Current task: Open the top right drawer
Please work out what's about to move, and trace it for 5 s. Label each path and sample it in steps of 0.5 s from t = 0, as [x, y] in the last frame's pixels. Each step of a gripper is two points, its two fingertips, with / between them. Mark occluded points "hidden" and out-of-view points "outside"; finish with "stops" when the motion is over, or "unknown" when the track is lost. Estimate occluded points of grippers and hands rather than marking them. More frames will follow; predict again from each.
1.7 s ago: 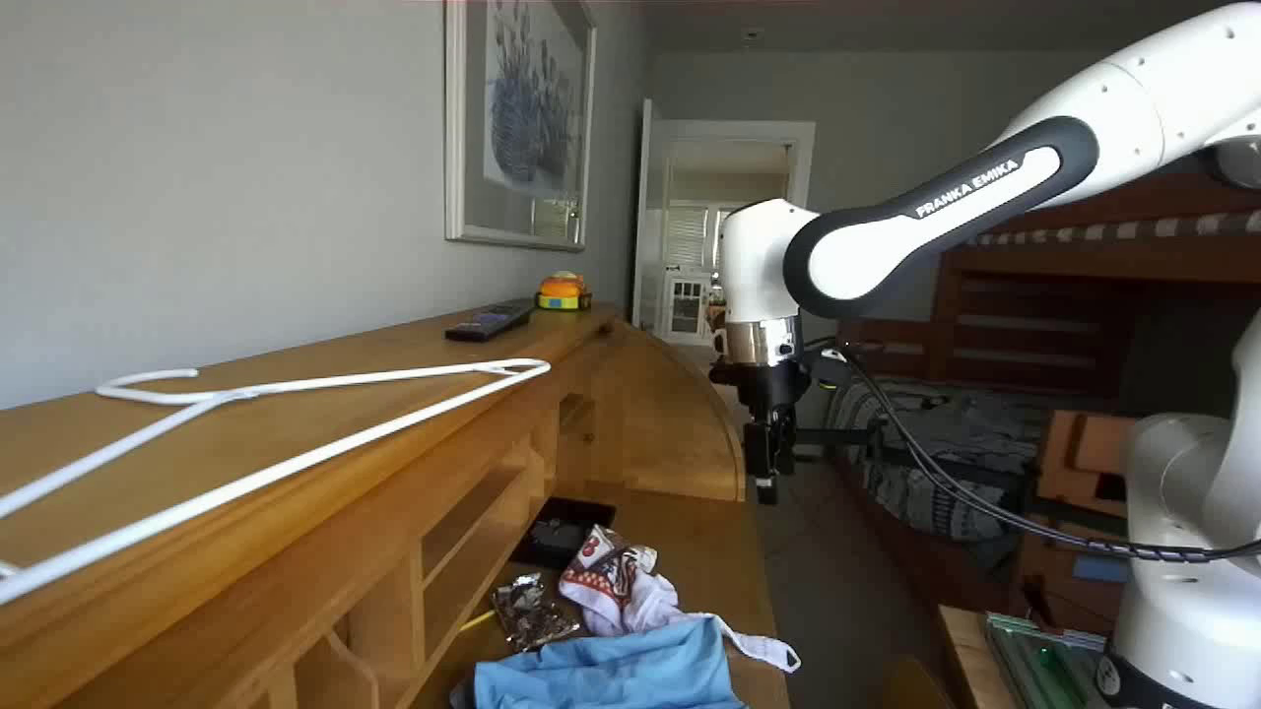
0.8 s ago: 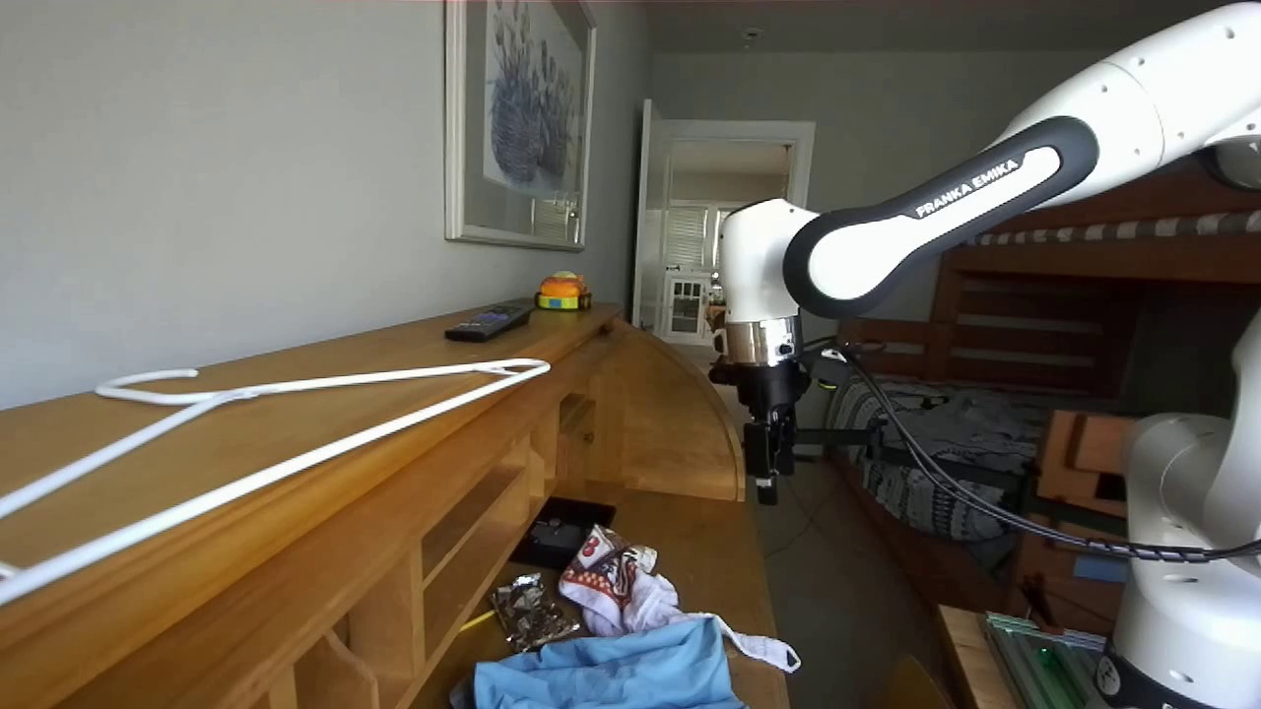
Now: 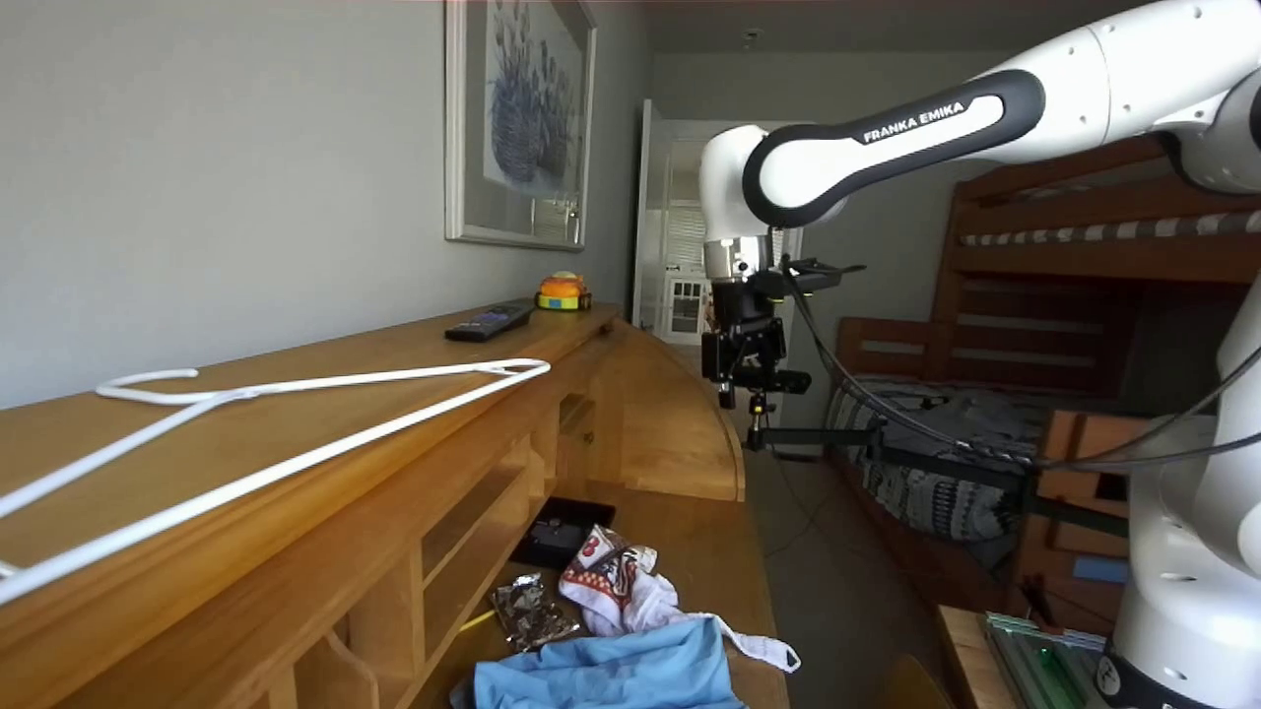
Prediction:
gripper: [768, 390]/[730, 406] [743, 346]/[701, 359] [692, 374]/[655, 397] [690, 415]/[652, 436] [695, 410]/[658, 428] [689, 409]/[653, 427] [676, 402]/[644, 418] [663, 404]/[630, 420] [644, 416]/[609, 432] [642, 439]/[607, 458] [644, 438]/[608, 456]

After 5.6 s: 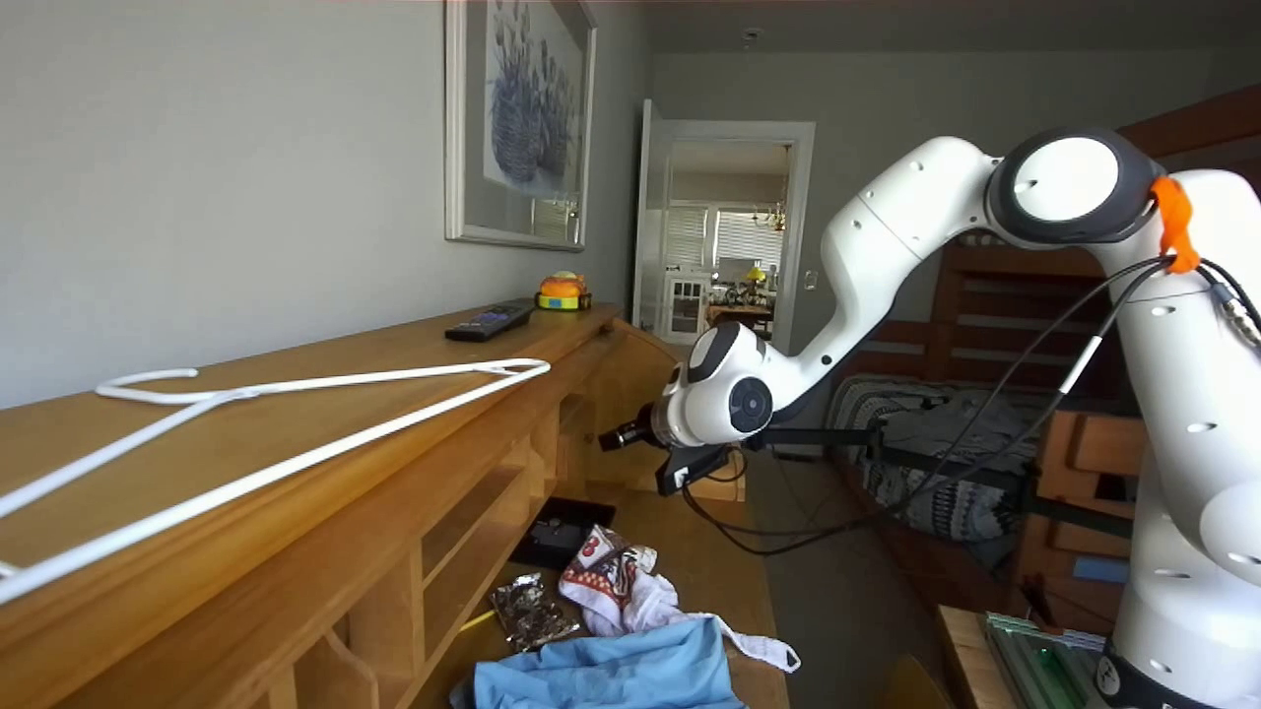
gripper: [641, 423]/[604, 440] [636, 419]/[598, 434] [627, 415]/[589, 427] [621, 419]/[584, 432] [621, 426]/[584, 439] [627, 437]/[591, 451] [628, 436]/[590, 449] [625, 432]/[590, 443] [613, 435]/[588, 443] [597, 440]/[589, 443] [598, 440]/[590, 443]

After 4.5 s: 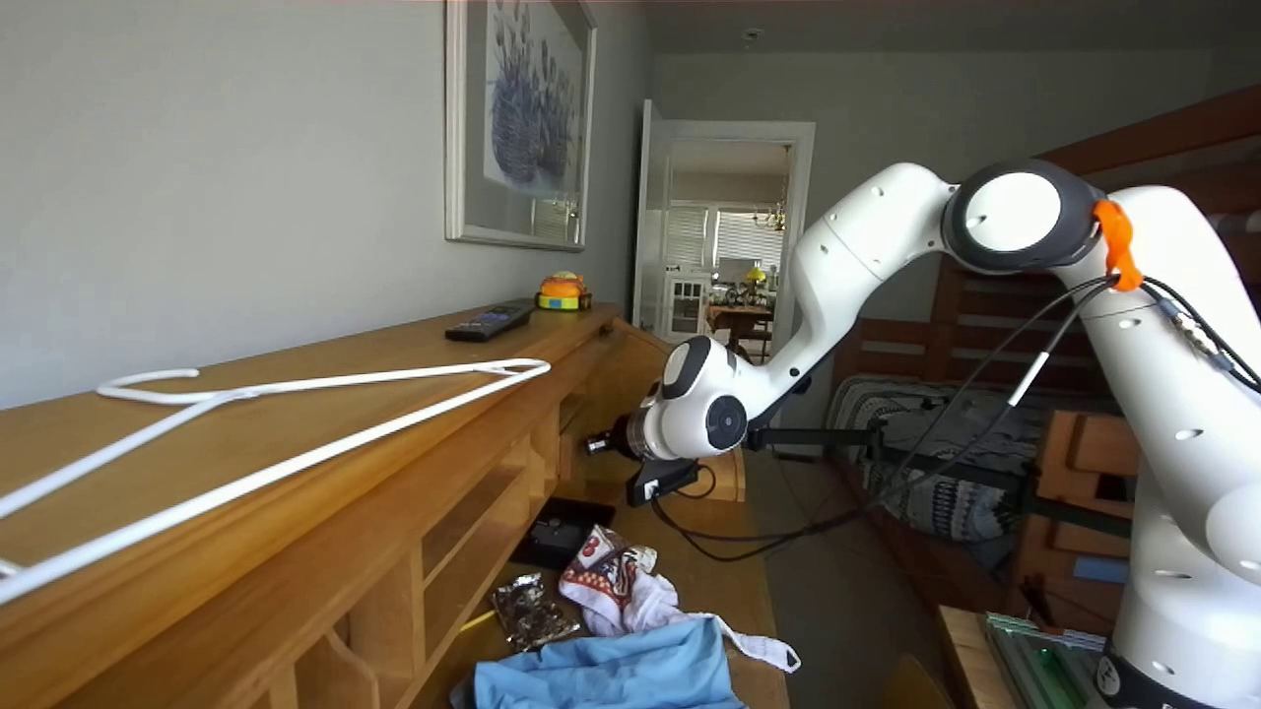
small wooden drawer: [564, 437] [565, 437] [571, 439] [577, 439] [580, 440] stops
gripper: [597, 440]/[589, 443] [598, 440]/[591, 443] [605, 440]/[597, 443] [613, 441]/[605, 444] [622, 443]/[615, 447] [626, 445]/[619, 449] [629, 445]/[621, 449] [634, 452]/[627, 456] [639, 451]/[626, 459] [649, 414]/[620, 437] [665, 383]/[635, 409]

